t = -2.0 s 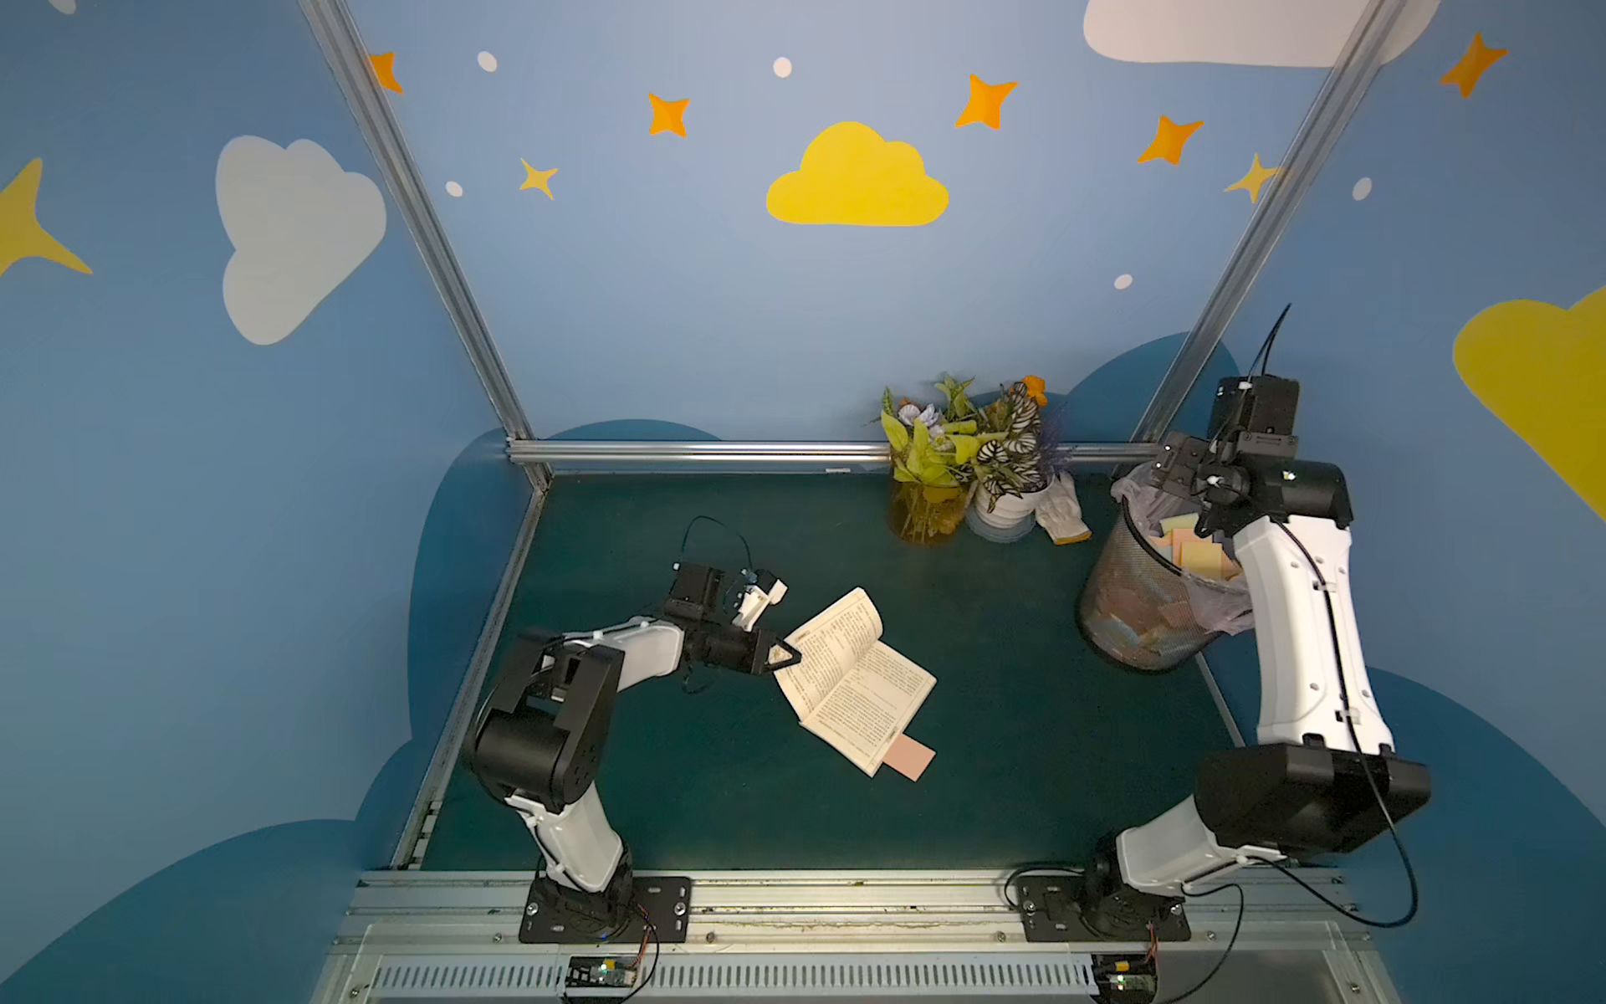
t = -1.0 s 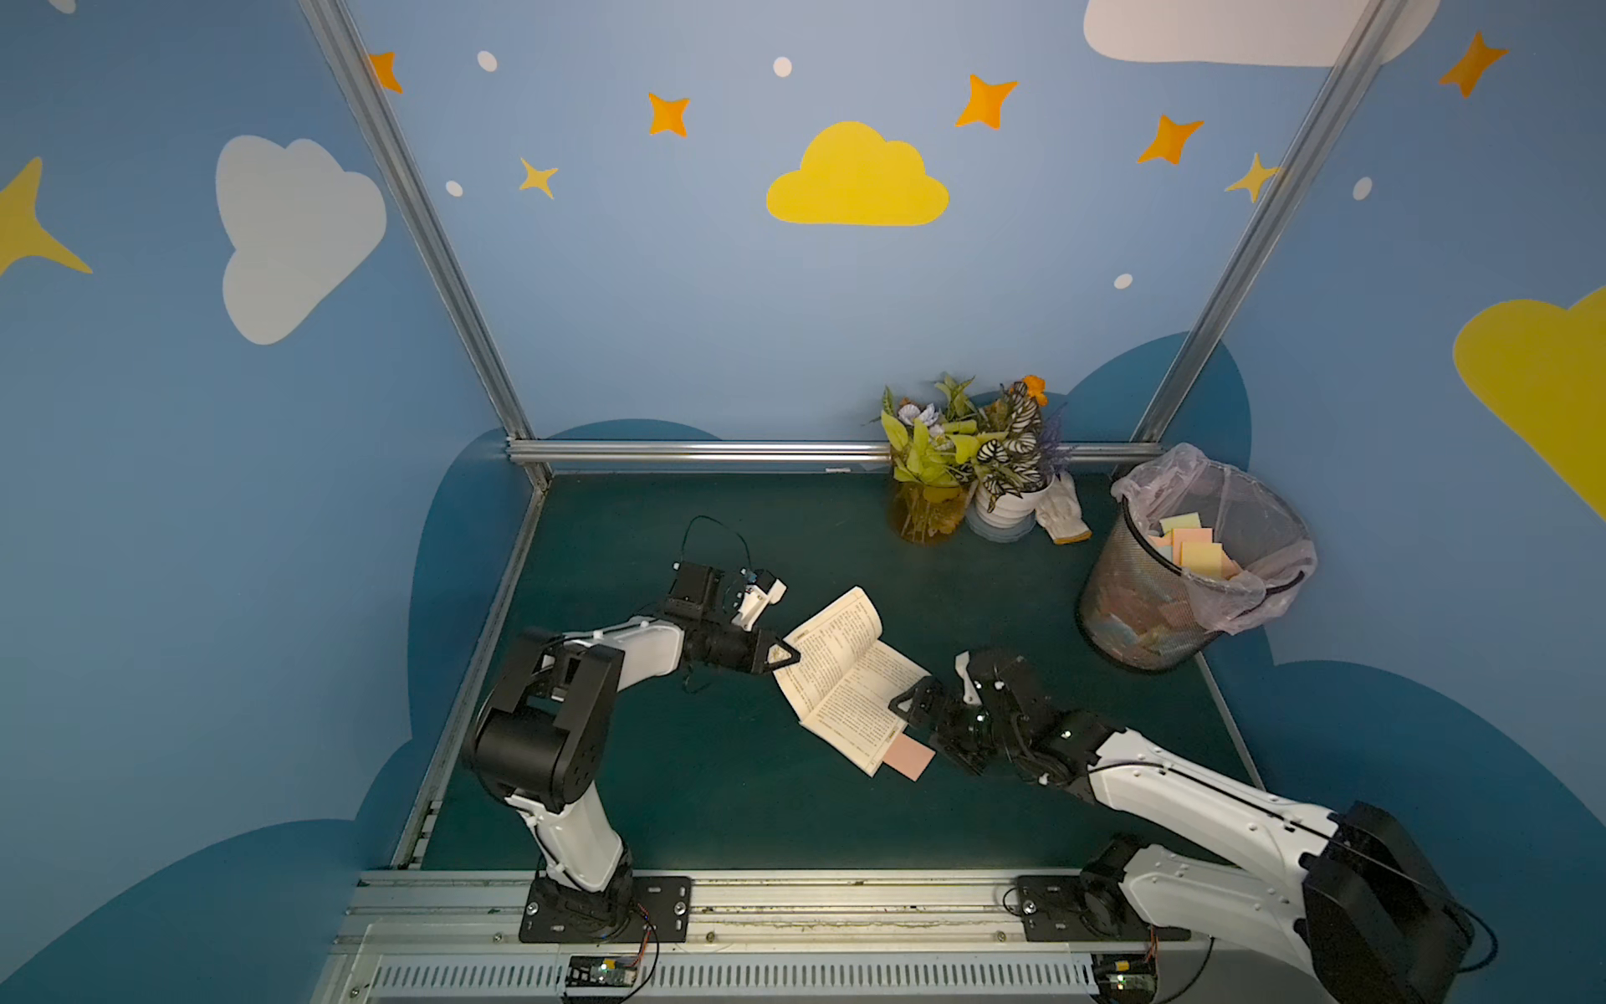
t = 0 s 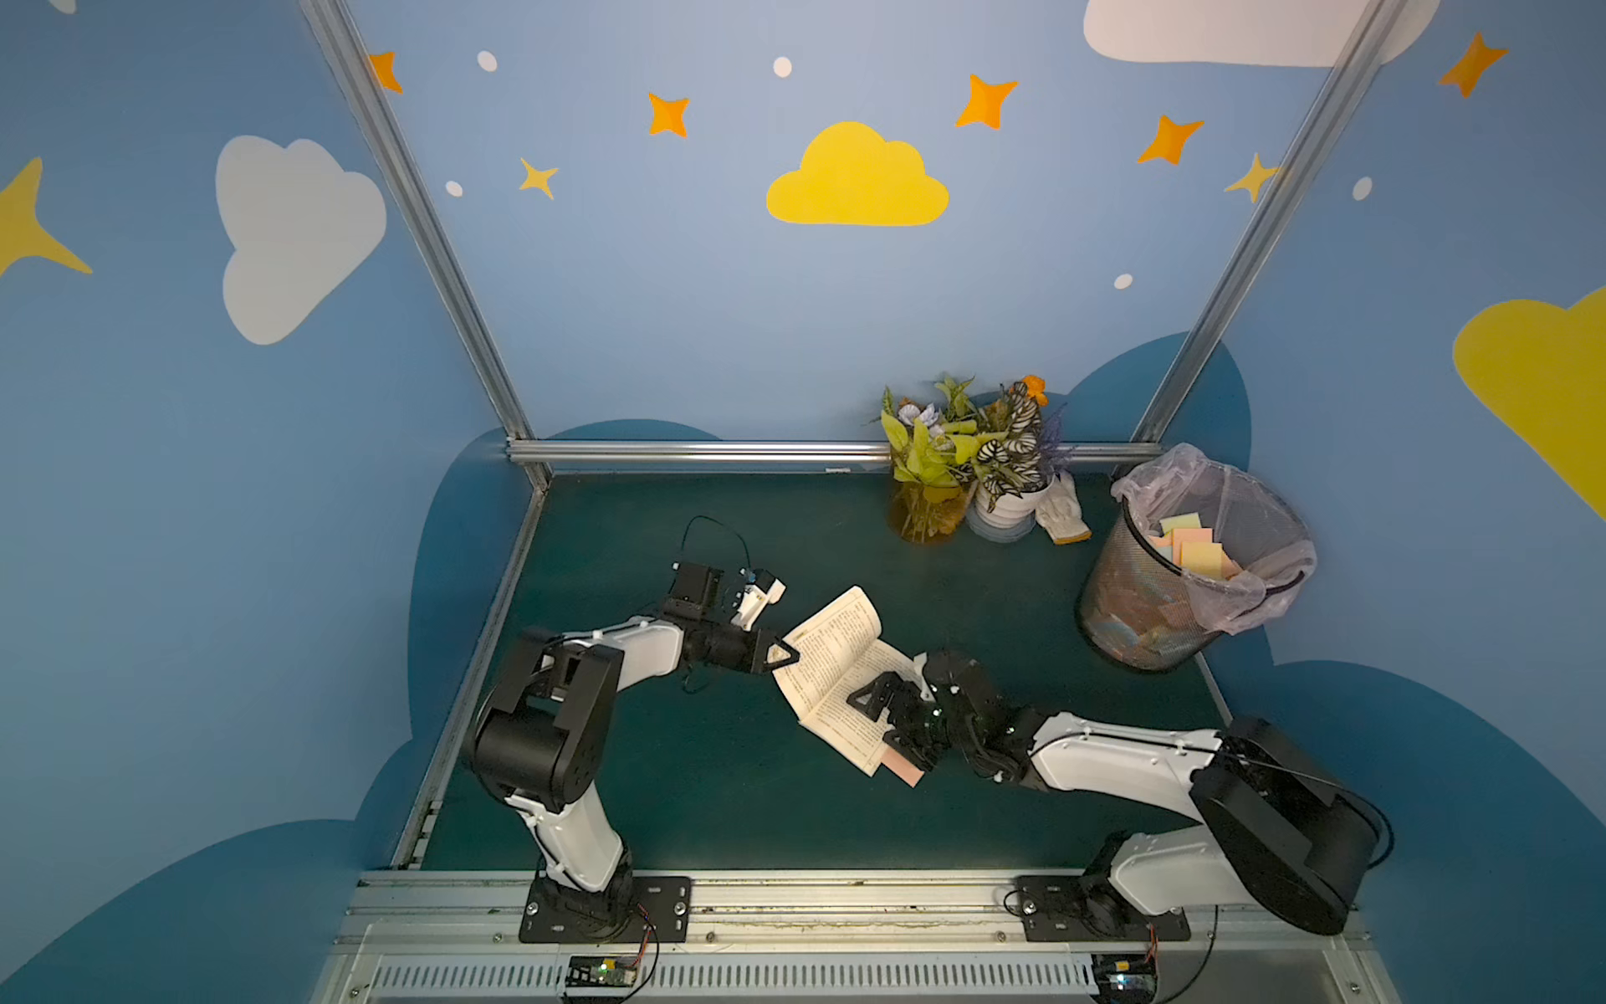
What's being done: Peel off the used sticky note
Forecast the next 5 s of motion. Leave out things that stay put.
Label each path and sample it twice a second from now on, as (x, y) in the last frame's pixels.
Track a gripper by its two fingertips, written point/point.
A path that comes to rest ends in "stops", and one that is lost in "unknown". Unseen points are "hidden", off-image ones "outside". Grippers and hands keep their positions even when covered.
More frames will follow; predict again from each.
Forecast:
robot's left gripper: (797, 656)/(797, 656) (797, 657)/(797, 657) (797, 656)/(797, 656) (797, 656)/(797, 656) (799, 657)/(799, 657) (805, 660)/(805, 660) (823, 669)/(823, 669) (834, 662)/(854, 691) (840, 671)/(860, 716) (859, 685)/(876, 748) (858, 695)/(862, 706)
robot's right gripper: (850, 700)/(884, 736) (858, 702)/(893, 737) (854, 709)/(890, 745) (847, 697)/(882, 734) (840, 668)/(869, 704) (851, 648)/(879, 686) (846, 618)/(873, 655) (853, 626)/(879, 661) (880, 646)/(880, 647) stops

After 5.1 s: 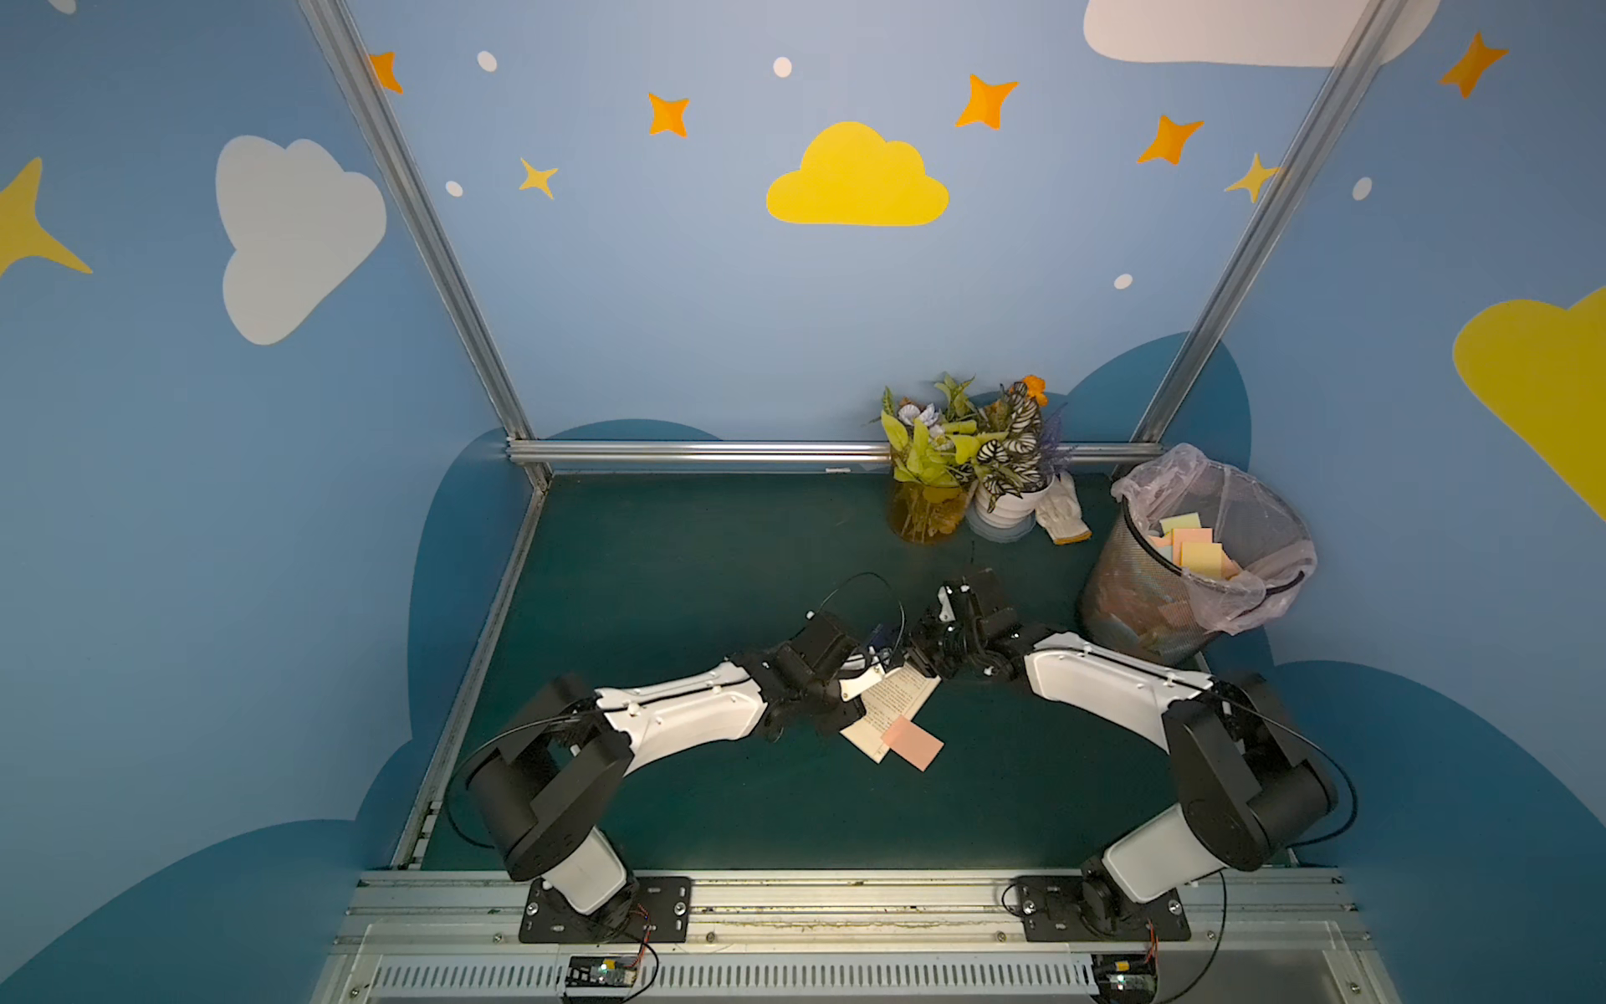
pink sticky note: (911, 743) (894, 724) (893, 715) (891, 714) (888, 713) (882, 708) (878, 704) (884, 697) (925, 666) (1021, 620) (1142, 518)
book with navy cover: (876, 695) (862, 672) (856, 663) stops
robot's left gripper: (856, 692)/(857, 694) (827, 661)/(828, 661) stops
robot's right gripper: (887, 633)/(897, 647) (920, 639)/(942, 660) (912, 730)/(931, 750) (909, 722)/(925, 743) (878, 694)/(889, 712) (868, 694)/(874, 704) (876, 715)/(876, 715) (880, 705)/(880, 705) (910, 680)/(910, 680) (1012, 627)/(1012, 627) (1131, 528)/(1131, 528)

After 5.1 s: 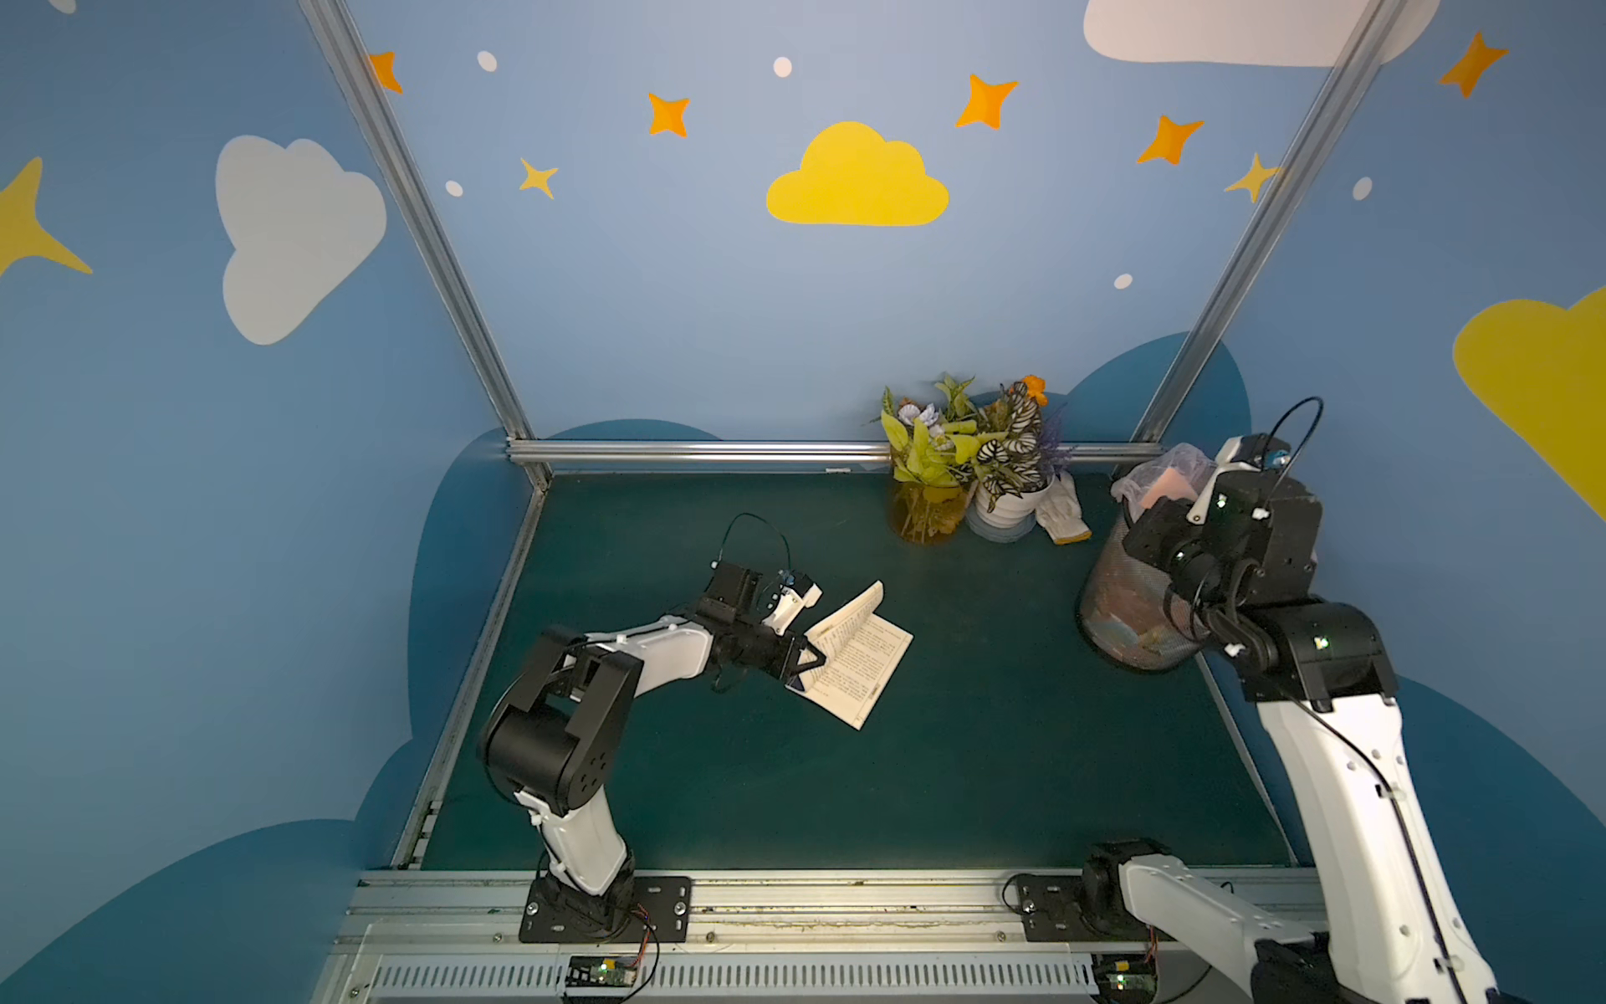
robot's left gripper: (821, 659)/(822, 659) (821, 659)/(822, 659) (822, 658)/(822, 658) (825, 655)/(850, 674) (787, 620)/(806, 633) (779, 658)/(779, 658) (791, 689)/(791, 689) (811, 708)/(811, 708) (762, 638)/(770, 644) (676, 625)/(727, 648) (661, 601)/(715, 616)
robot's right gripper: (1162, 508)/(1162, 508) (1196, 496)/(1253, 535) (1188, 468)/(1251, 510) (1133, 475)/(1176, 518) (957, 618)/(1002, 639) (883, 691)/(932, 708) (859, 652)/(906, 670) (888, 611)/(934, 631) (964, 627)/(1018, 643) (1035, 627)/(1103, 637) (1056, 647)/(1121, 656)

